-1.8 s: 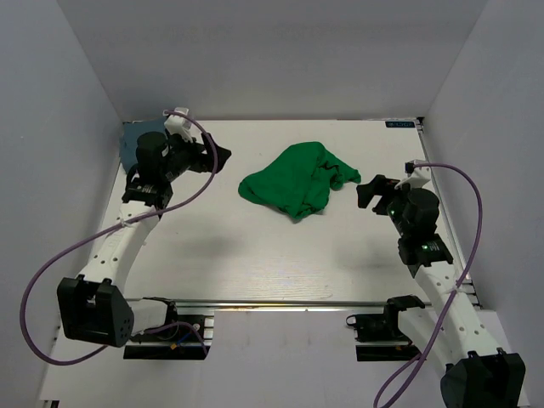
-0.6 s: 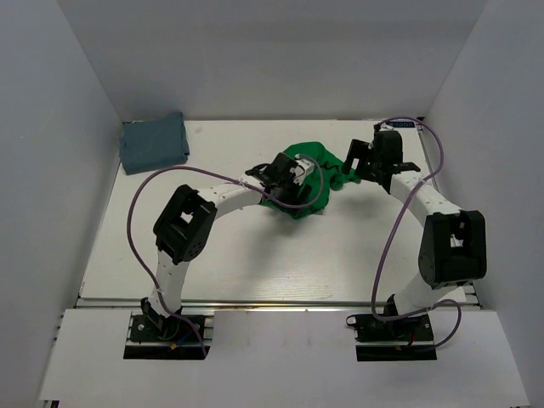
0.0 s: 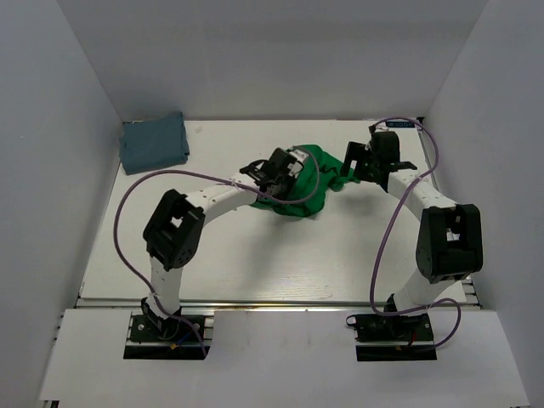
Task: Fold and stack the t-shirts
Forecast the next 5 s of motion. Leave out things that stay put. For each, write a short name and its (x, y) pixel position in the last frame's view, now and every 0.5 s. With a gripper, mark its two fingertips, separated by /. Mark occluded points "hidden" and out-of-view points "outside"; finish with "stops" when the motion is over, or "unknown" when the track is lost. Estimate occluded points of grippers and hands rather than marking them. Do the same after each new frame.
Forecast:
green t-shirt: (299, 180) (293, 184) (289, 185) (319, 162) (315, 161) (311, 178) (306, 197) stops
robot's left gripper: (285, 198)/(285, 198) (280, 179)/(280, 179) (280, 177)/(280, 177) (267, 155)/(267, 155) (225, 129)/(225, 129) (237, 136)/(237, 136) (254, 182)/(258, 184) (236, 181)/(261, 187) (251, 197)/(274, 207) (260, 225)/(277, 231) (269, 226)/(269, 226)
robot's right gripper: (342, 170)/(366, 175) (336, 179)/(357, 177) (337, 176)/(337, 176) (381, 129)/(381, 129) (433, 113)/(433, 113) (424, 118)/(424, 118) (365, 175)/(365, 175) (355, 175)/(375, 179) (359, 176)/(385, 181) (359, 200)/(385, 204) (359, 207)/(382, 209)

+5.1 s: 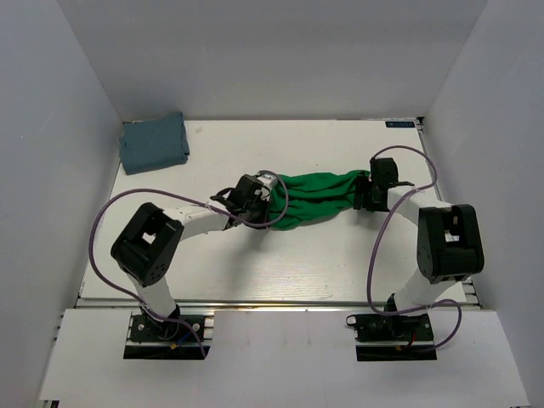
green t-shirt: (304, 197) (307, 196) (298, 182) (310, 174) (312, 172) (302, 189) (294, 187) stops
robot's left gripper: (269, 225)/(269, 225) (269, 204)/(269, 204) (237, 144)/(237, 144) (216, 139)/(216, 139) (214, 139)/(214, 139) (234, 144)/(234, 144) (239, 143)/(239, 143) (233, 143)/(256, 148) (254, 194)/(275, 199) (255, 216)/(273, 221) (263, 217)/(263, 217)
robot's right gripper: (359, 206)/(379, 208) (369, 195)/(369, 195) (407, 147)/(407, 147) (451, 135)/(451, 135) (450, 135)/(450, 135) (413, 142)/(413, 142) (387, 152)/(387, 152) (371, 145)/(395, 150) (374, 176)/(399, 184) (374, 182)/(399, 191) (373, 183)/(398, 191)

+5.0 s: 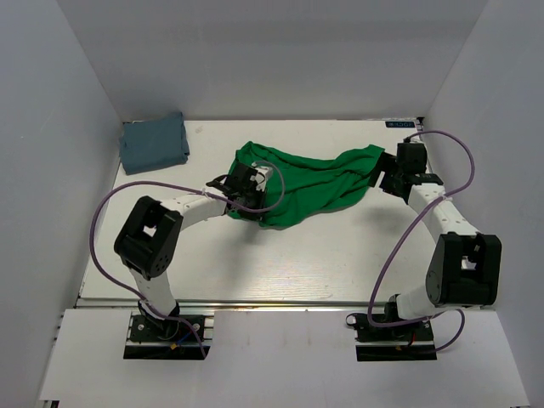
green t-shirt: (294, 185) (297, 185) (298, 185) (298, 185) (298, 184) (303, 173) (312, 165) (327, 187) (322, 199) (304, 208) (304, 204)
robot's left gripper: (263, 218)/(263, 218) (258, 185)/(258, 185) (256, 189)/(256, 189) (254, 188)/(254, 188) (253, 188)/(253, 188) (236, 154)/(236, 154) (186, 122)/(186, 122) (164, 142)/(164, 142) (160, 155)/(160, 155) (203, 159)/(203, 159) (215, 160)/(215, 160)
robot's right gripper: (373, 182)/(398, 191) (364, 183)/(386, 189) (352, 162)/(371, 167) (354, 170)/(360, 172) (352, 173)/(352, 173) (389, 119)/(389, 119) (447, 104)/(447, 104) (500, 105)/(500, 105) (496, 114)/(496, 114) (411, 140)/(411, 140) (387, 142)/(387, 142)

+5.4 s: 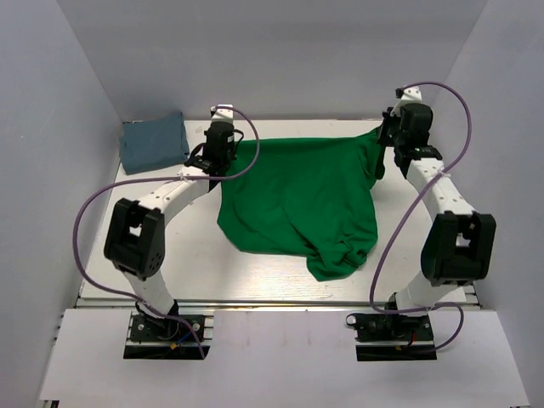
green t-shirt: (304, 200) (305, 201) (305, 201) (305, 201) (305, 201) (305, 201) (308, 197) (311, 192) (316, 197) (314, 185) (311, 206)
robot's left gripper: (222, 146)/(222, 146) (218, 142)/(242, 143) (206, 150)/(232, 150) (210, 206)/(235, 204) (222, 233)/(246, 234) (241, 235)/(243, 236) (243, 223)/(243, 223) (232, 202)/(232, 202) (218, 179)/(218, 179) (200, 132)/(200, 132) (165, 124)/(165, 124)
robot's right gripper: (380, 129)/(380, 129) (364, 131)/(372, 131) (363, 134)/(387, 135) (342, 197)/(366, 199) (318, 255)/(341, 252) (324, 265)/(349, 261) (341, 247)/(341, 247) (372, 215)/(372, 215) (389, 208)/(389, 208) (410, 160)/(410, 160) (440, 151)/(440, 151)

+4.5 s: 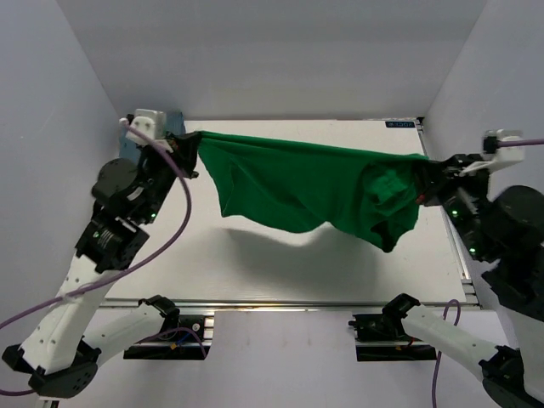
green t-shirt: (314, 184) (310, 208) (292, 218) (292, 227) (293, 224) (295, 221) (295, 221) (295, 221) (296, 219) (299, 212) (300, 208)
robot's left gripper: (197, 131)/(197, 131) (164, 125)/(164, 125) (200, 136)/(200, 136) (223, 172)/(223, 172) (229, 156)/(229, 156) (226, 150)/(249, 151) (226, 163)/(251, 164) (237, 195)/(259, 195) (238, 195)/(259, 196) (238, 191)/(260, 192) (227, 186)/(250, 187)
robot's right gripper: (413, 157)/(413, 157) (440, 152)/(440, 152) (383, 153)/(383, 153) (357, 174)/(357, 174) (352, 152)/(352, 152) (340, 139)/(364, 132) (336, 165)/(357, 161) (338, 173)/(338, 173) (352, 139)/(352, 139) (347, 134)/(363, 130) (345, 147)/(368, 147)

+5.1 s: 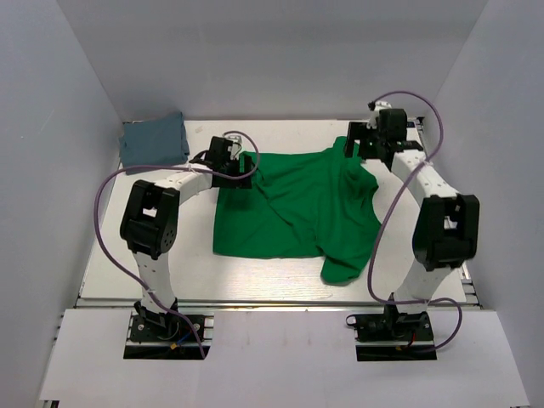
green t-shirt: (300, 208) (300, 208) (300, 208) (300, 208) (300, 208) (300, 207) (300, 203) (300, 200) (299, 198) stops
robot's left gripper: (227, 184)/(250, 185) (233, 172)/(254, 175) (238, 169)/(254, 171) (242, 170)/(257, 172) (248, 170)/(252, 171) (241, 166)/(241, 166) (232, 156)/(232, 156) (221, 147)/(221, 147) (214, 159)/(214, 159) (211, 131)/(211, 131) (212, 152)/(221, 152)
robot's right gripper: (344, 150)/(368, 151) (333, 192)/(355, 195) (333, 201)/(354, 204) (333, 201)/(354, 205) (333, 201)/(355, 204) (335, 201)/(356, 205) (336, 197)/(358, 202) stops

